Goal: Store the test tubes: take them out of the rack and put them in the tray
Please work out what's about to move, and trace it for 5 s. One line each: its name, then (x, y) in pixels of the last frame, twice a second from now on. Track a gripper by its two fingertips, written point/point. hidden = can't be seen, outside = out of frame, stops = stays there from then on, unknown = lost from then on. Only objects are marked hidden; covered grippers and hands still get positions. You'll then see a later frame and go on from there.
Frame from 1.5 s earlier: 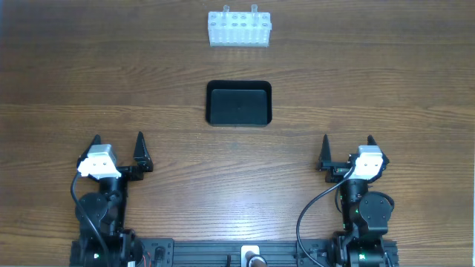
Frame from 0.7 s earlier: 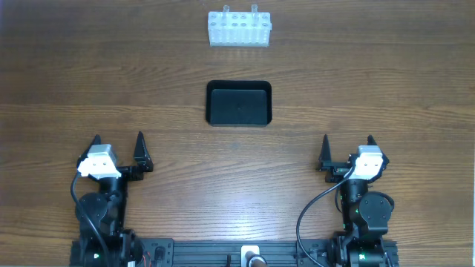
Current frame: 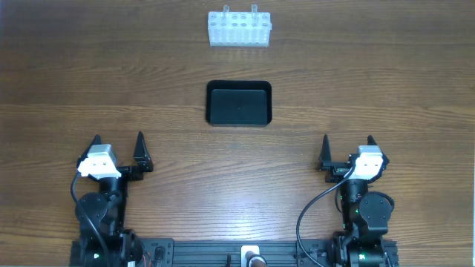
robot's left gripper: (101, 136)/(140, 132) (101, 136)/(140, 132) (101, 136)/(140, 132) (101, 136)/(140, 132) (100, 135)/(139, 131) (86, 99)/(131, 97) (125, 46)/(171, 51) outside outside (208, 1)/(241, 5) (212, 4)/(244, 8)

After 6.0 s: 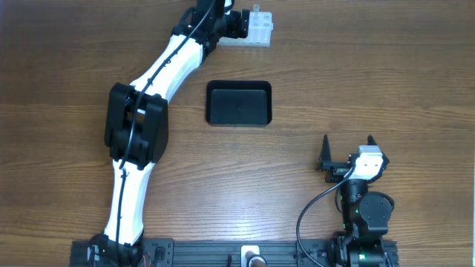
robot's left gripper: (221, 10)/(249, 15) (220, 10)/(248, 14) (219, 4)/(248, 8) (221, 12)/(242, 14) (221, 11)/(242, 14) (221, 11)/(241, 13) (220, 11)/(240, 13) (221, 10)/(242, 12) (225, 9)/(236, 10) (228, 11)/(232, 12) (228, 10)/(232, 11)

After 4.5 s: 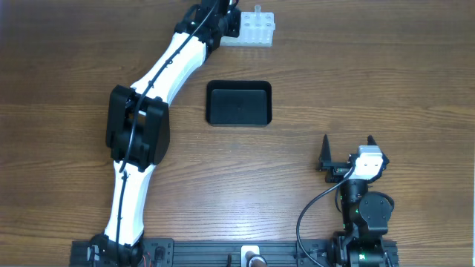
clear test tube: hidden hidden (221, 17) (215, 47) (208, 85) (208, 100) (212, 101) (215, 101) (218, 102) (219, 104) (220, 106)
robot's left gripper: (228, 11)/(232, 12) (228, 10)/(232, 11) outside (210, 17)/(214, 16) (206, 67)/(210, 67) (207, 80)/(211, 80) (215, 82)/(218, 82) (219, 82)/(222, 82) (219, 86)/(223, 86) (220, 89)/(223, 88) (219, 89)/(227, 89)

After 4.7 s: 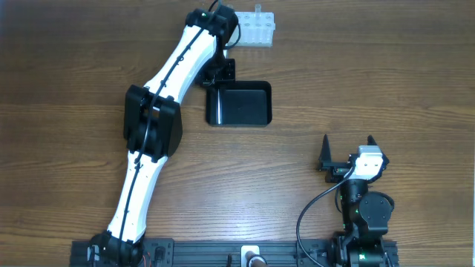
robot's left gripper: (220, 89)/(224, 89) (222, 88)/(230, 88) (218, 36)/(244, 35) outside outside outside/(242, 2) outside/(243, 2) (224, 6)/(246, 9) (228, 4)/(243, 6) (225, 3)/(239, 5) (229, 4)/(235, 4)

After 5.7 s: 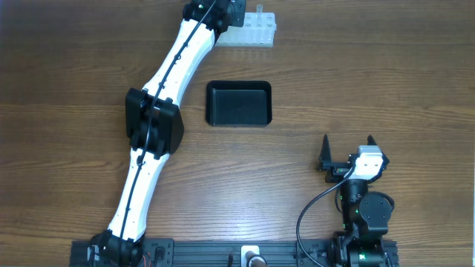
clear test tube: hidden hidden (225, 17) (216, 52) (213, 78) (221, 92) (224, 98) (225, 101) (228, 103) (230, 106) (232, 106)
robot's left gripper: (230, 5)/(233, 5) (229, 3)/(233, 3) outside (212, 20)/(217, 20) (210, 57)/(215, 57) (222, 72)/(226, 71) (224, 82)/(228, 81) (226, 84)/(230, 84) (227, 88)/(231, 87) (225, 89)/(233, 88) (222, 79)/(236, 77)

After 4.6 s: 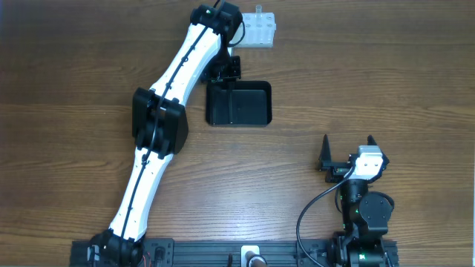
robot's left gripper: (225, 89)/(233, 88) (219, 64)/(238, 62) (177, 10)/(213, 4) (128, 28)/(173, 15) (81, 64)/(123, 48) (65, 97)/(105, 84) (73, 120)/(112, 114) (89, 133)/(124, 124) (96, 139)/(131, 130) (96, 138)/(134, 131) (106, 136)/(144, 133)

